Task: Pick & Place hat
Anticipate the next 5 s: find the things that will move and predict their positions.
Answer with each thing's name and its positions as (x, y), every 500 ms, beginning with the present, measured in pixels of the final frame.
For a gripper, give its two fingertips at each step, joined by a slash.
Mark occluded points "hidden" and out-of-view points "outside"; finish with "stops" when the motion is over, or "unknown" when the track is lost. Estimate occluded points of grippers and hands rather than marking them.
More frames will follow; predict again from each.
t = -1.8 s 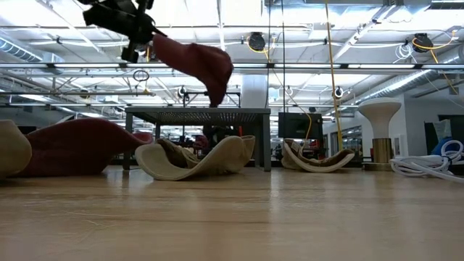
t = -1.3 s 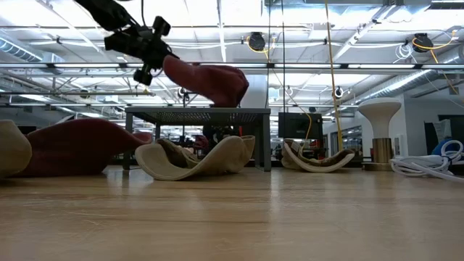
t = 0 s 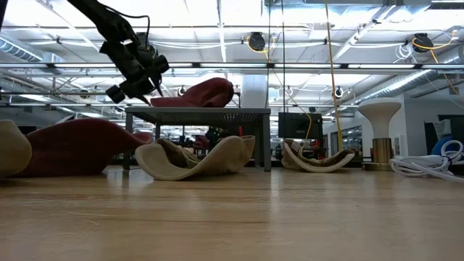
robot's left gripper: (152, 104)/(163, 96) (142, 96)/(152, 91) (156, 67)/(162, 64) (148, 62)/(150, 61) (178, 55)/(187, 48) (208, 61)/(218, 54) (226, 60)/(236, 54) (226, 72)/(236, 68) (231, 67)/(241, 66) (233, 68)/(245, 67) (236, 61)/(251, 66)

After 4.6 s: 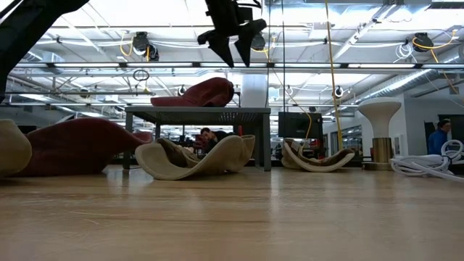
dark red baseball cap: (199, 94) (199, 94) (199, 94) (195, 94) (190, 95) stops
robot's left gripper: (234, 66)/(249, 65) (237, 65)/(252, 70) (230, 83)/(242, 91) (211, 87)/(220, 93) (204, 87)/(210, 91) (206, 86)/(211, 89) (209, 74)/(222, 81) (226, 56)/(242, 53) (227, 28)/(241, 12) (198, 30)/(204, 17) (165, 73)/(161, 70)

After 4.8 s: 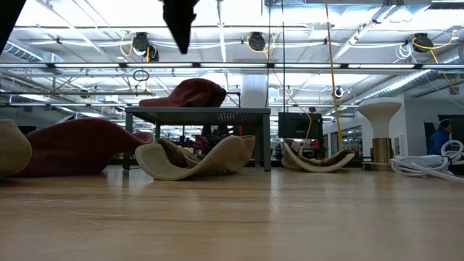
dark red baseball cap: (76, 147) (76, 147) (76, 147) (86, 132) (104, 107) (121, 81) hidden hidden hidden hidden hidden
robot's left gripper: (180, 56)/(180, 49) (137, 97)/(127, 100) (108, 124)/(91, 132) (92, 133)/(79, 140) (89, 123)/(88, 123) (130, 53)/(130, 53) outside outside outside outside outside

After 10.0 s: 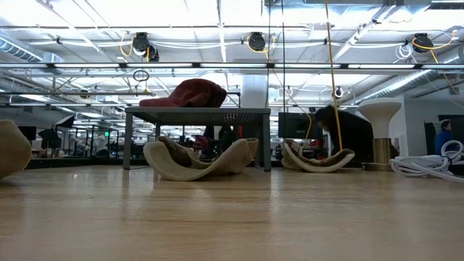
dark red baseball cap: hidden hidden hidden hidden hidden hidden (294, 2) (264, 8) (227, 15) (199, 26) (187, 36)

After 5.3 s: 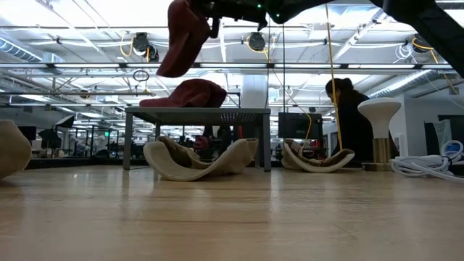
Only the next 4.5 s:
dark red baseball cap: (185, 37) (183, 38) (167, 53) (170, 66) (173, 77) (177, 82) (181, 87) (185, 95) stops
robot's right gripper: outside outside (170, 6)/(170, 6) (178, 22)/(178, 22) (179, 38)/(179, 39) (180, 47)/(180, 47) (200, 59)/(200, 59) (208, 85)/(210, 87) (212, 72)/(221, 85) (230, 80)/(241, 88)

